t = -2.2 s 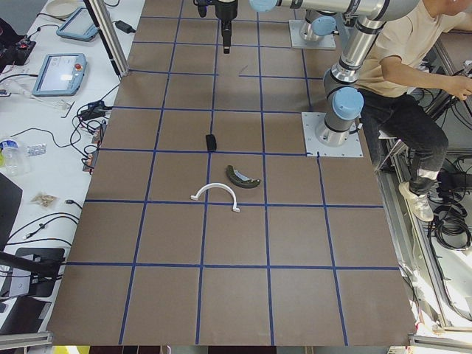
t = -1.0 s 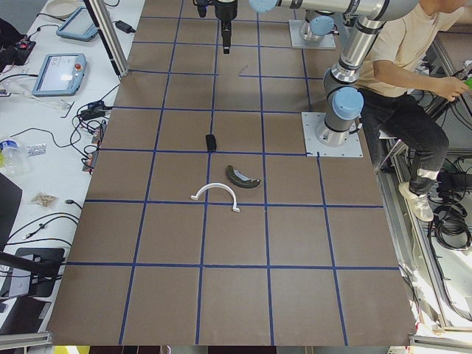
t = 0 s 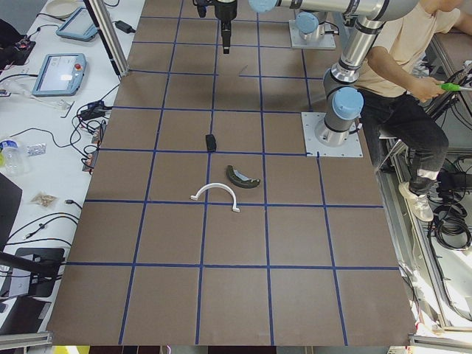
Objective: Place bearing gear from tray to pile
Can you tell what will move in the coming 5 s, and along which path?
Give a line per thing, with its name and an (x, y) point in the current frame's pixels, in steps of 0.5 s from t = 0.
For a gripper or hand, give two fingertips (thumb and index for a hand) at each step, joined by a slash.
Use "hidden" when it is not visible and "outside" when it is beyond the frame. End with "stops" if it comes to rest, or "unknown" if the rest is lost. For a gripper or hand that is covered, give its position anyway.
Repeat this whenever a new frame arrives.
green-handled reacher tool: (459, 88) (457, 87) (456, 85) hidden hidden hidden hidden hidden (447, 92) (441, 94) (429, 97)
hand on the left: (443, 83)/(444, 91) (440, 82)/(440, 90) (436, 80)/(436, 88) outside outside outside outside outside (419, 83)/(423, 91) (414, 83)/(417, 91) (404, 83)/(407, 91)

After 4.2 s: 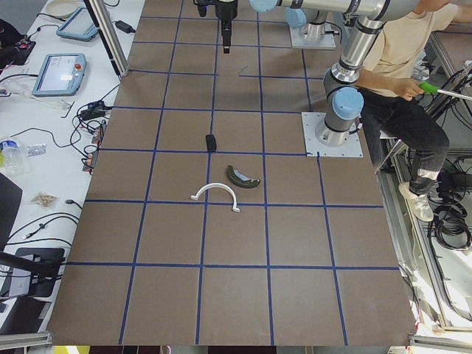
small black bearing gear: hidden hidden hidden hidden hidden (221, 61) (224, 67) (227, 74) (229, 78) stops
green-handled reacher tool: (447, 92) (435, 96) (423, 99) (412, 107) (400, 128) (394, 142) (398, 142) (402, 142) (403, 141) (401, 136) (398, 134)
hand on the left: (419, 83)/(423, 91) (409, 83)/(412, 91) (400, 83)/(402, 91) (394, 86)/(395, 94) (399, 101)/(401, 109) (405, 109)/(407, 119) (413, 108)/(412, 118) (420, 107)/(417, 118) (426, 106)/(421, 118) outside outside
hand on the right: outside outside outside outside outside (410, 115)/(406, 123) (415, 115)/(410, 123) (419, 116)/(414, 124) (420, 114)/(416, 122) (413, 108)/(412, 115) (407, 106)/(407, 112)
robot's left gripper: (226, 54)/(226, 39) (226, 54)/(226, 39) (226, 54)/(226, 39) (227, 54)/(226, 39) (227, 54)/(226, 39) (227, 54)/(226, 39) (227, 54)/(226, 40) (228, 62)/(227, 47) (233, 79)/(232, 66) (235, 85)/(234, 73) (234, 83)/(234, 71)
robot's right gripper: outside outside outside (212, 14)/(213, 12) (215, 41)/(217, 39) (223, 68)/(224, 66) (228, 78)/(229, 75) (223, 76)/(228, 67) (212, 49)/(217, 39) (209, 17)/(211, 8) outside

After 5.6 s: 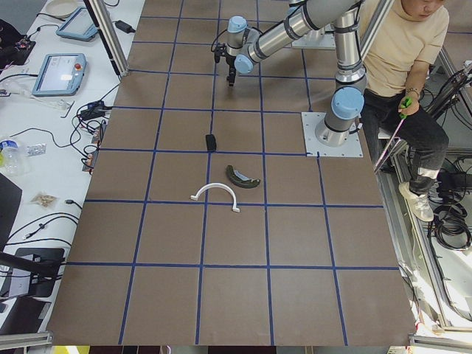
small black bearing gear: (229, 78) (228, 81) (228, 83) (227, 81) (226, 78) (222, 93) (218, 109) (221, 126) (225, 142) (227, 148) (227, 148)
robot's left gripper: (231, 87)/(231, 75) (228, 87)/(229, 75) (227, 86)/(228, 76) (226, 84)/(227, 77) (225, 81)/(225, 78) (218, 87)/(218, 84) (216, 110)/(216, 107) (223, 130)/(223, 127) (225, 145)/(225, 142) (225, 148)/(225, 144) (221, 140)/(222, 127)
robot's right gripper: outside outside outside outside outside outside outside outside (219, 6)/(220, 4) (222, 37)/(224, 34) (229, 63)/(231, 61)

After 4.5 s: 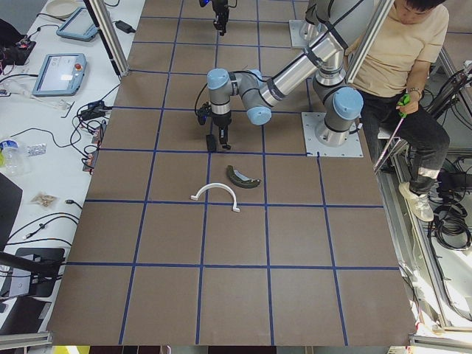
small black bearing gear: (222, 34) hidden hidden hidden (233, 82) stops
robot's left gripper: (225, 148)/(225, 144) (221, 139)/(222, 126) (213, 102)/(213, 89) (211, 71)/(212, 57) (219, 55)/(220, 40) (222, 54)/(223, 40) (221, 68)/(222, 53) (226, 79)/(225, 67) (230, 86)/(229, 74) (235, 88)/(234, 76) (234, 89)/(232, 77)
robot's right gripper: (222, 38)/(224, 36) (230, 64)/(231, 62) (234, 80)/(235, 78) (230, 80)/(234, 73) (221, 60)/(225, 50) (218, 30)/(220, 20) (221, 8)/outside outside outside stops

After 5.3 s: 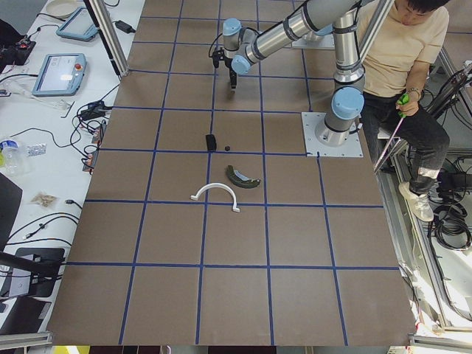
small black bearing gear: (233, 86) (232, 84) (231, 84) (230, 100) (228, 117) (225, 133) (223, 147) (224, 151) stops
robot's left gripper: (233, 89)/(232, 77) (233, 88)/(232, 82) (231, 85)/(231, 82) (226, 91)/(226, 87) (228, 118)/(228, 114) (227, 136)/(227, 132) (223, 150)/(224, 146) (224, 153)/(225, 146) (222, 155)/(226, 139) (218, 133)/(222, 117) (219, 82)/(222, 68)

